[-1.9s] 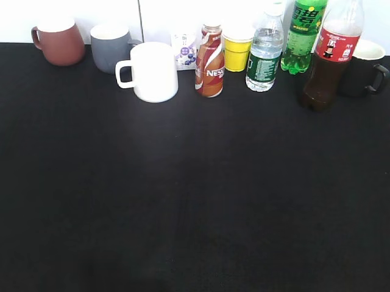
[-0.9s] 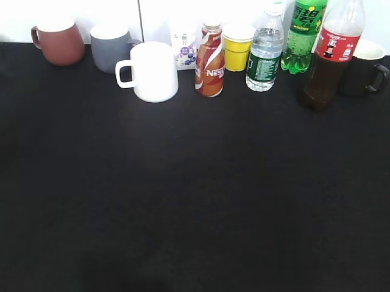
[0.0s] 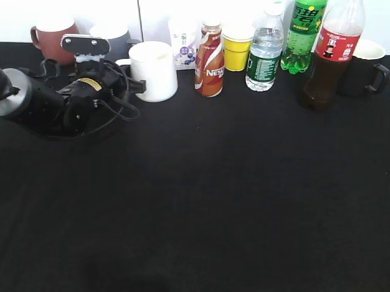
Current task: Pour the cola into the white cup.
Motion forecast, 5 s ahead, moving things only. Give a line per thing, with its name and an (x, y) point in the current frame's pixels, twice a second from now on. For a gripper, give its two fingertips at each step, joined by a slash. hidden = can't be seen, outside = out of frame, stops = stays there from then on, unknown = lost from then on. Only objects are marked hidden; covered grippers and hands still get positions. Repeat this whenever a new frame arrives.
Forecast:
white mug: (149, 71) (94, 72) (75, 73) (73, 74) (73, 75) (82, 82) (116, 125) (118, 129) (119, 133) (119, 132) (119, 130)
cola bottle with red label: (333, 54) (333, 54) (333, 54) (334, 54) (335, 54) (339, 42) (211, 38) (202, 45) (193, 53) (191, 58) (210, 43)
robot's left gripper: (121, 73)/(128, 73) (74, 55)/(77, 55) (32, 56)/(35, 56) (33, 57)/(36, 57) (33, 57)/(37, 58) (42, 58)/(46, 59) (86, 90)/(89, 91) (89, 92)/(92, 94) (95, 99)/(98, 100) stops
robot's right gripper: outside outside outside (326, 73)/(364, 75) (308, 62)/(338, 64) (313, 59)/(335, 58) (193, 55)/(209, 36) (211, 54)/(218, 28) (215, 41)/(218, 16) stops

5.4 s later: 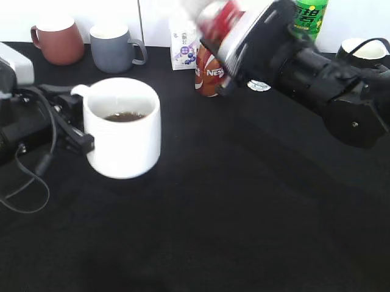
white mug: (119, 128) (133, 98) (144, 73) stops
cola bottle with red label: (224, 32) (290, 40) (346, 47) (345, 48) (320, 51) (309, 52) stops
robot's left gripper: (95, 94)/(98, 95) (76, 81)/(78, 81) (121, 62)/(124, 63) (94, 76)/(107, 78) (49, 61)/(65, 64) (49, 64)/(65, 67) outside outside outside outside outside
robot's right gripper: (208, 41)/(224, 19) (251, 40)/(274, 35) (308, 58)/(333, 58) (319, 59)/(345, 59) (293, 64)/(313, 65) (291, 81)/(328, 78) (333, 173)/(374, 169) outside outside outside outside

